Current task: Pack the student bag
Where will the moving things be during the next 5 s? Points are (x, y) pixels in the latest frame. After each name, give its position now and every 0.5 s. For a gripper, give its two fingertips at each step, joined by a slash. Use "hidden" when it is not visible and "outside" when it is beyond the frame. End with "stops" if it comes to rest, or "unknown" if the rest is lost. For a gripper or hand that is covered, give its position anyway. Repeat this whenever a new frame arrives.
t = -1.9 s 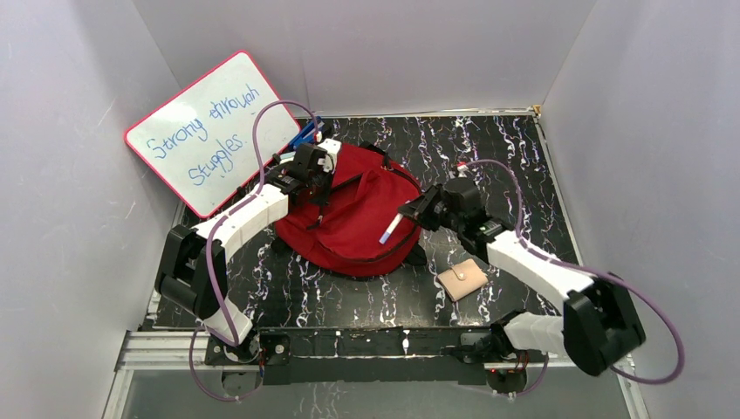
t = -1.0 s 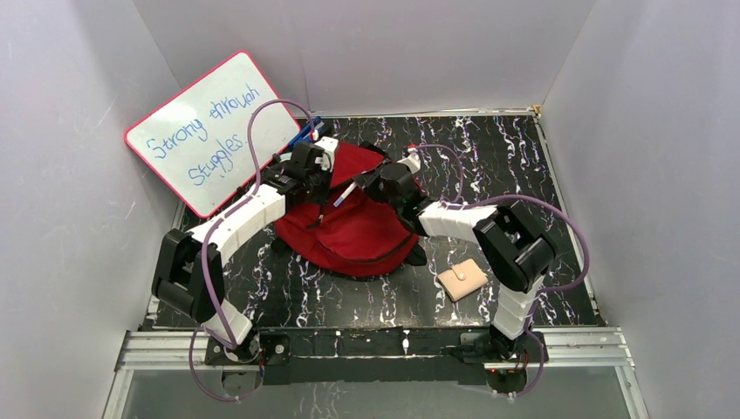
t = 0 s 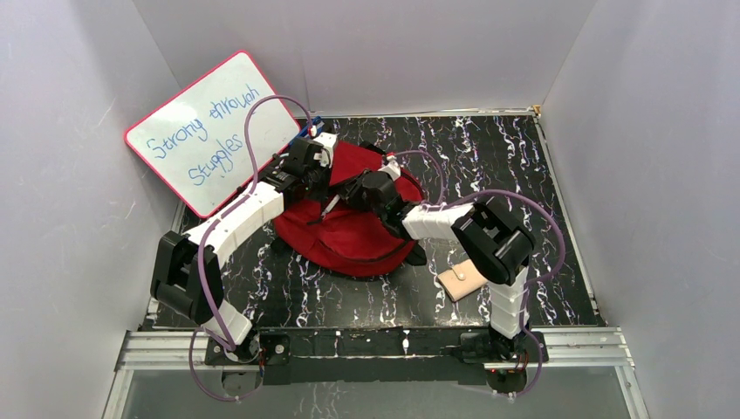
left gripper: (324, 198)/(319, 199) (325, 199)/(320, 200) (335, 202)/(325, 207) (324, 213)/(314, 225) (295, 225)/(286, 236) (287, 227)/(279, 238) (286, 228)/(280, 237) (284, 229)/(279, 237) (283, 228)/(278, 237) (284, 227)/(278, 236) (296, 219)/(284, 235)
right gripper: (336, 192)/(341, 198) (350, 187)/(358, 199) (364, 185)/(372, 200) (362, 201)/(373, 213) (329, 220)/(344, 232) (316, 231)/(328, 243) (310, 239)/(319, 251) (305, 242)/(313, 252) (303, 241)/(309, 249) (304, 234)/(310, 241) (318, 210)/(324, 216)

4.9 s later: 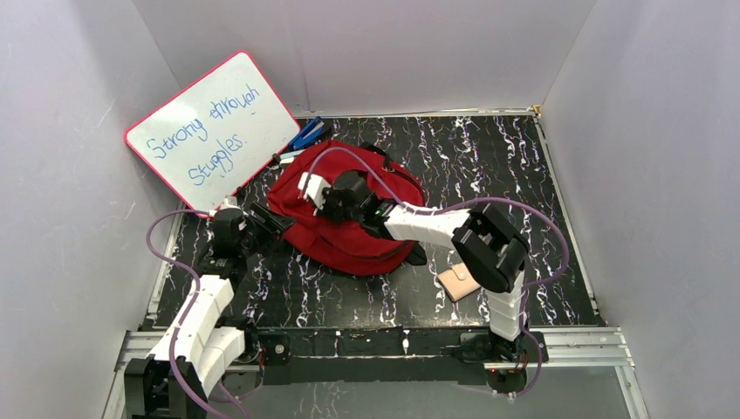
left gripper: (295, 220)/(283, 235) (302, 216)/(288, 233) (316, 216)/(302, 231) (330, 216)/(315, 230) (331, 218)/(326, 222) (330, 217)/(326, 221) (325, 221)/(321, 226) (319, 227)/(314, 232) (320, 231)/(315, 237) (364, 223)/(352, 235) (415, 245)/(401, 262)
right gripper: (317, 212)/(323, 218) (327, 201)/(332, 206) (327, 201)/(331, 205) (326, 200)/(331, 205) (326, 200)/(331, 205) (340, 195)/(345, 200) (351, 186)/(355, 190) (359, 175)/(364, 179) (377, 168)/(383, 174) (446, 185)/(460, 198) (471, 199)/(489, 215)

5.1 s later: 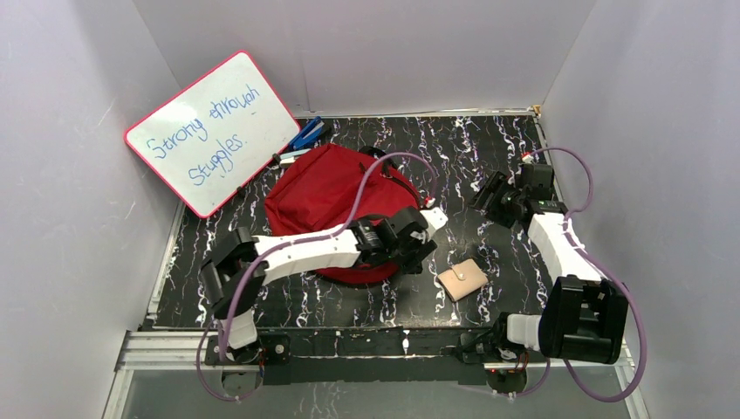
red backpack: (343, 214) (342, 213) (351, 196) (381, 177) (403, 168) (359, 167) (332, 167) (324, 167) (320, 168) (315, 171) (316, 192)
left gripper: (429, 255)/(415, 272) (419, 264)/(412, 268) (424, 220)/(417, 223) (411, 170)/(405, 173) (401, 139)/(395, 141) (354, 136)/(348, 138) (323, 134)/(316, 136) (313, 133)/(306, 135) (309, 132)/(302, 135) (306, 130)/(299, 133) (310, 140)/(303, 142)
right gripper: (472, 203)/(490, 219) (463, 211)/(483, 226) (460, 216)/(481, 229) (458, 218)/(479, 232) (455, 219)/(476, 233) (447, 208)/(465, 223) (416, 202)/(433, 219) (385, 189)/(401, 205) (368, 168)/(381, 179) (353, 170)/(364, 178) (351, 201)/(362, 210)

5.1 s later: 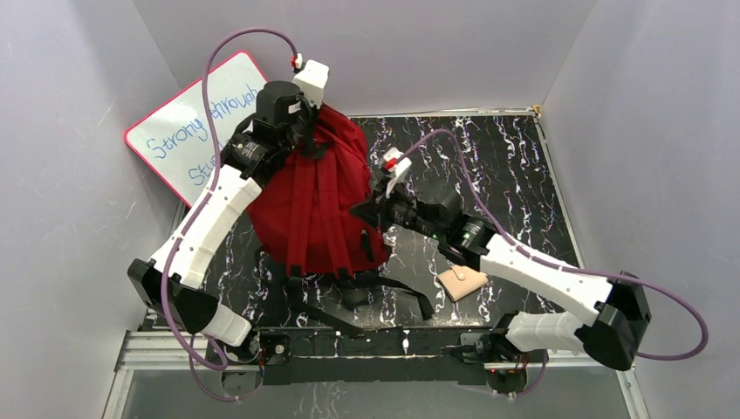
red backpack: (317, 199) (349, 205) (366, 211) (368, 212) (368, 212) (369, 212) (371, 212) (376, 214) stops
left gripper: (312, 144)/(305, 146) (334, 139)/(310, 141) (327, 190)/(305, 190) (319, 209)/(301, 211) (321, 214)/(303, 216) (323, 219)/(304, 222) (323, 223)/(304, 225) (328, 219)/(309, 221) (347, 227)/(329, 226) (367, 230)/(349, 225) (386, 220)/(369, 213)
right gripper: (351, 209)/(363, 219) (389, 204)/(399, 225) (416, 206)/(424, 222) (421, 199)/(430, 212) (403, 199)/(419, 210) (402, 199)/(416, 208) (414, 196)/(422, 204) (437, 205)/(442, 212) (444, 204)/(452, 212) (425, 216)/(440, 225) (420, 240)/(437, 247)

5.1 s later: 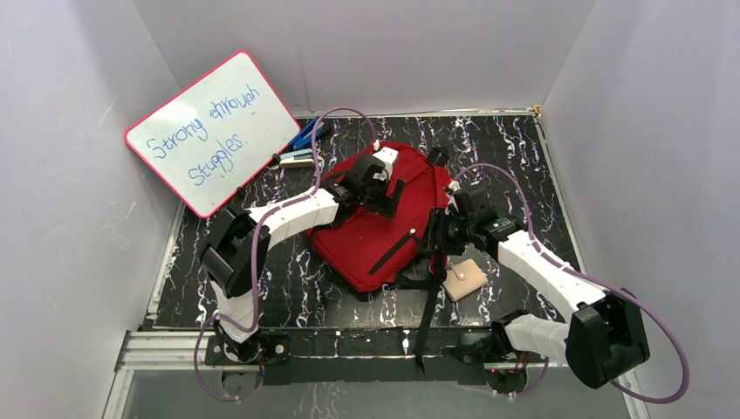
left gripper: (391, 216)/(375, 209) (391, 216)/(375, 209) (389, 216)/(372, 209) (386, 216)/(369, 209) (384, 215)/(367, 209) (383, 215)/(366, 209) (380, 212)/(363, 208) (377, 214)/(359, 210) (375, 216)/(356, 213) (387, 250)/(370, 241) (391, 253)/(377, 244)
right gripper: (421, 247)/(437, 253) (416, 244)/(430, 249) (418, 241)/(429, 246) (421, 239)/(430, 243) (423, 237)/(430, 241) (414, 243)/(421, 246) (377, 267)/(385, 269) (394, 257)/(404, 261) (411, 247)/(422, 253) (417, 236)/(431, 242) (420, 220)/(435, 229)

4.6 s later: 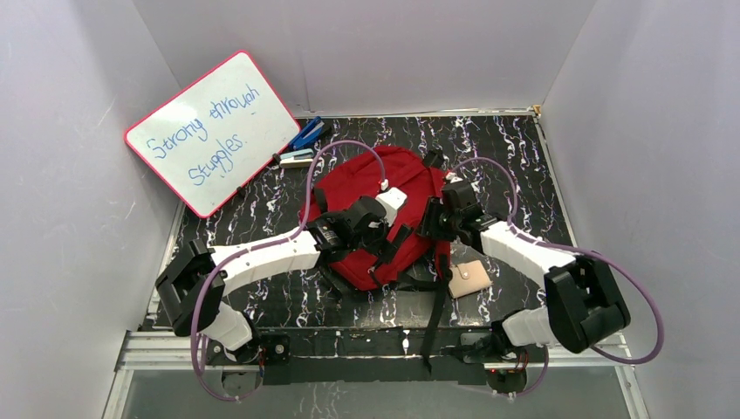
red backpack: (377, 216) (369, 213) (366, 212) stops
tan wallet: (467, 279) (467, 278) (467, 278) (467, 278) (467, 278) (467, 278) (467, 278) (467, 278) (468, 271) (469, 253) (450, 222)
left gripper: (390, 259)/(373, 249) (392, 251)/(378, 243) (391, 248)/(379, 240) (384, 241)/(376, 234) (379, 233)/(373, 229) (378, 230)/(373, 227) (377, 229)/(372, 226) (377, 229)/(372, 226) (378, 229)/(372, 225) (381, 228)/(372, 224) (391, 216)/(372, 223)
right gripper: (419, 233)/(432, 240) (420, 215)/(436, 225) (427, 221)/(443, 231) (433, 225)/(448, 236) (437, 228)/(452, 238) (443, 238)/(459, 249) (452, 252)/(470, 267) (456, 267)/(475, 287) (458, 271)/(473, 287) (465, 260)/(475, 271) (453, 235)/(459, 242)

